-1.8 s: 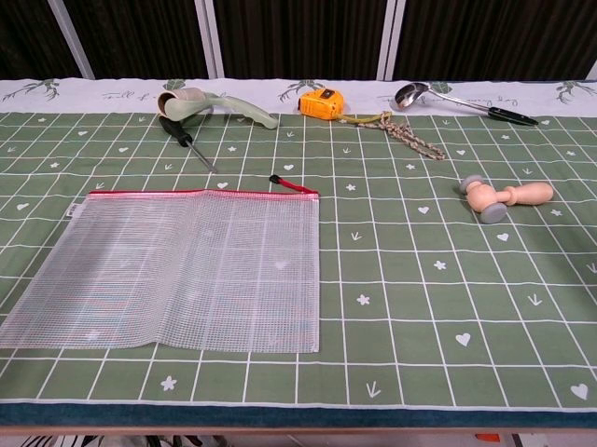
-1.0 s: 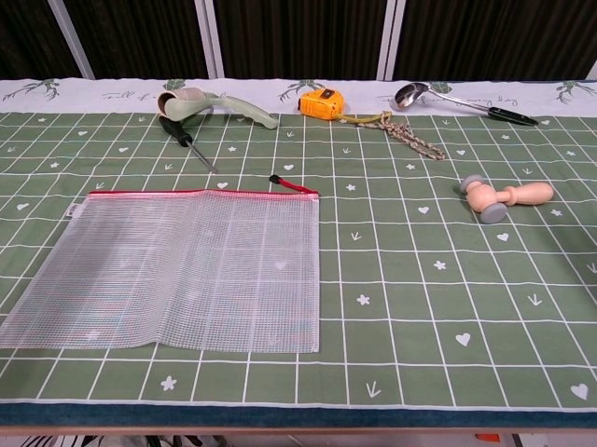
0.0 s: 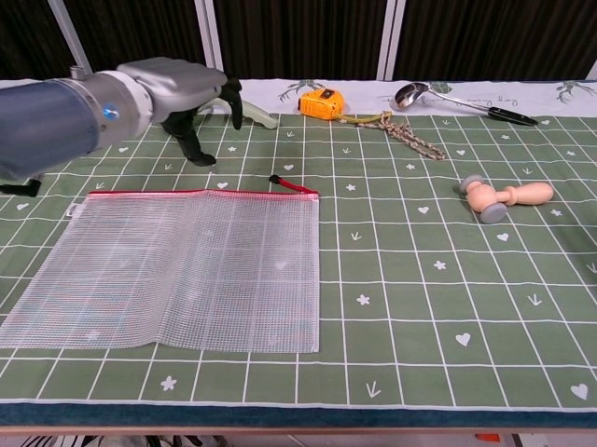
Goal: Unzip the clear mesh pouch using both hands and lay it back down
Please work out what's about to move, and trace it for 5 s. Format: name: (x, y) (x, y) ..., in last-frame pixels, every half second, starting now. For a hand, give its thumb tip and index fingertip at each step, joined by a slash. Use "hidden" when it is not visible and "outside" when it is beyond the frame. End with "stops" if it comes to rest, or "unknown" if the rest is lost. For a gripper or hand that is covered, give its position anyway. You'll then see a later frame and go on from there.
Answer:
clear mesh pouch with red zipper: (181, 270) (181, 270) (181, 270) (181, 270) (181, 270) (201, 263) (246, 243) (278, 228) (293, 221) (300, 219) (304, 218)
left robot hand: (213, 161)/(238, 127) (252, 179)/(271, 155) (280, 191)/(293, 176) (289, 193)/(297, 183) (289, 193)/(297, 183) (318, 166)/(326, 157) (362, 118)/(370, 109) (387, 88)/(395, 78) (396, 74)/(406, 65) (402, 69)/(412, 58) (406, 68)/(416, 55)
right robot hand: outside outside outside outside outside outside outside outside (510, 135)/(510, 123) (443, 126)/(449, 119) (417, 120)/(423, 112)

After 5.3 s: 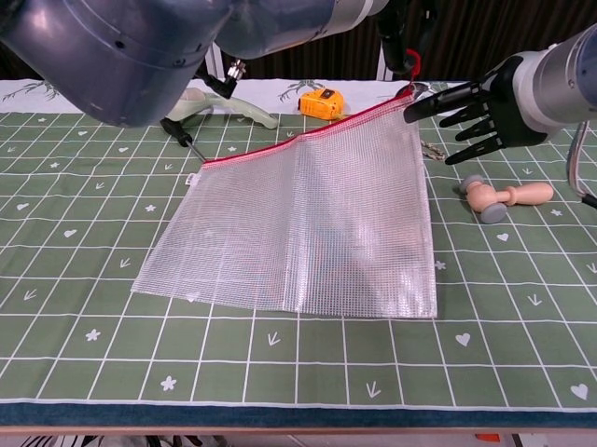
clear mesh pouch with red zipper: (304, 218) (304, 217) (304, 215) (304, 214) (305, 211) (308, 202) (320, 193) (335, 185) (345, 172) (342, 154) (333, 137)
left robot hand: (406, 67)/(416, 55) (405, 62)/(415, 50) (404, 61)/(414, 48) (405, 60)/(415, 48) (397, 61)/(408, 50) (376, 68)/(387, 56) (347, 71)/(359, 59) (321, 80)/(333, 68) (281, 81)/(293, 70) (223, 69)/(236, 58) (162, 53)/(173, 41)
right robot hand: (406, 116)/(413, 108) (396, 109)/(404, 101) (396, 104)/(402, 98) (397, 100)/(402, 95) (397, 92)/(401, 87) (396, 78)/(402, 73) (399, 62)/(405, 58) (406, 50)/(412, 46) (423, 38)/(429, 33) (444, 30)/(449, 25) (463, 28)/(467, 23)

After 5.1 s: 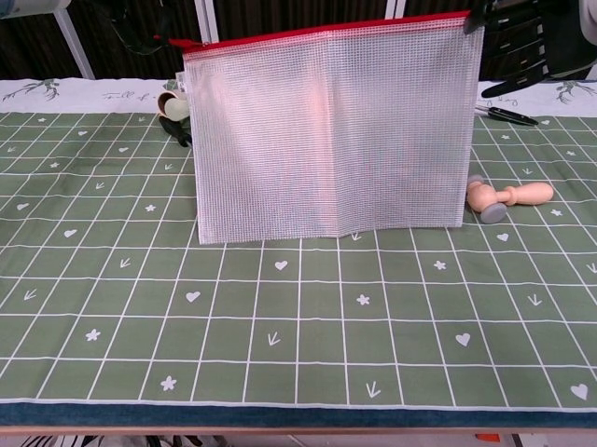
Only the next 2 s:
clear mesh pouch with red zipper: (331, 133) (334, 128) (323, 195) (320, 211) (320, 211)
left robot hand: (149, 49)/(160, 38) (129, 45)/(140, 34) (123, 61)/(112, 21) (73, 92)/(28, 42) outside
right robot hand: (466, 28)/(471, 22) (473, 30)/(478, 23) (460, 56)/(478, 41) (518, 118)/(534, 42) outside

